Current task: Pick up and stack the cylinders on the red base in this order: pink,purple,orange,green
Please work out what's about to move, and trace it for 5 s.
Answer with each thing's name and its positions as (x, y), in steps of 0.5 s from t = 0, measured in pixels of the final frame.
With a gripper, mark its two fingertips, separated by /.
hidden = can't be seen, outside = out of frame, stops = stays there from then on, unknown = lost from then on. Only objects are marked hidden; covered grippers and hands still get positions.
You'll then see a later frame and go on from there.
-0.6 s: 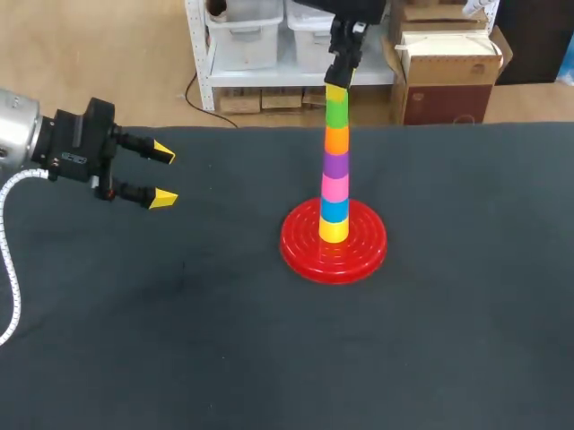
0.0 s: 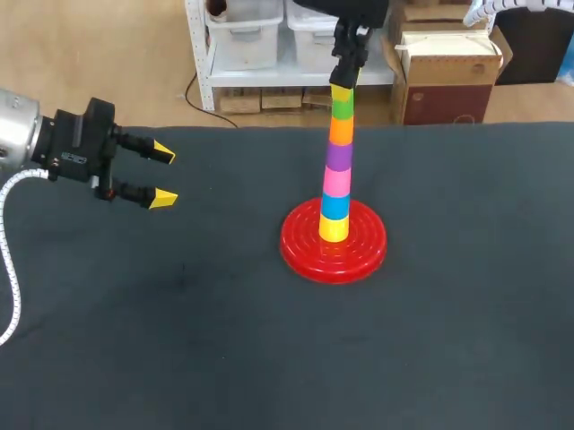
robot's right gripper: (341, 97)/(347, 86) (343, 98)/(348, 88) (335, 90)/(339, 81) (342, 96)/(347, 87) (338, 102)/(342, 93) (337, 100)/(341, 92) (339, 102)/(343, 95) (337, 100)/(340, 94) (342, 99)/(345, 93) (332, 101)/(337, 94) (334, 102)/(339, 95)

